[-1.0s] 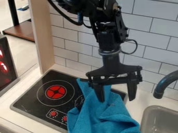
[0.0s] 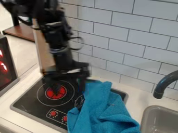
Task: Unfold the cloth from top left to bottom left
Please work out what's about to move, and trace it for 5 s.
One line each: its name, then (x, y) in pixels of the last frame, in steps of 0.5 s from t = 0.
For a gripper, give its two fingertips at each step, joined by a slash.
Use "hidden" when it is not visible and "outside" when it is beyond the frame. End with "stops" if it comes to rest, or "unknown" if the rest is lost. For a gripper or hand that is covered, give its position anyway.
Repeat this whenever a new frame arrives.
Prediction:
blue cloth: (101, 112) (101, 112) (101, 112) (101, 112) (101, 112) (101, 112) (98, 111) (87, 106) (72, 106) (57, 105) (56, 105)
black robot gripper: (55, 94)/(82, 92) (49, 103)/(71, 106) (50, 107)/(71, 110) (59, 110)/(74, 113) (68, 113)/(77, 115) (69, 113)/(76, 114) (61, 105)/(66, 106) (39, 93)/(45, 93) (23, 100)/(29, 100) (6, 106)/(13, 106) (5, 105)/(17, 102)

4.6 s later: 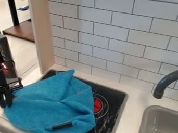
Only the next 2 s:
blue cloth: (55, 105) (56, 104) (58, 104) (59, 104) (60, 104)
black robot gripper: (3, 108)/(9, 107) (5, 104)/(19, 101) (8, 101)/(28, 95) (11, 91)/(35, 85) (15, 78)/(40, 73)

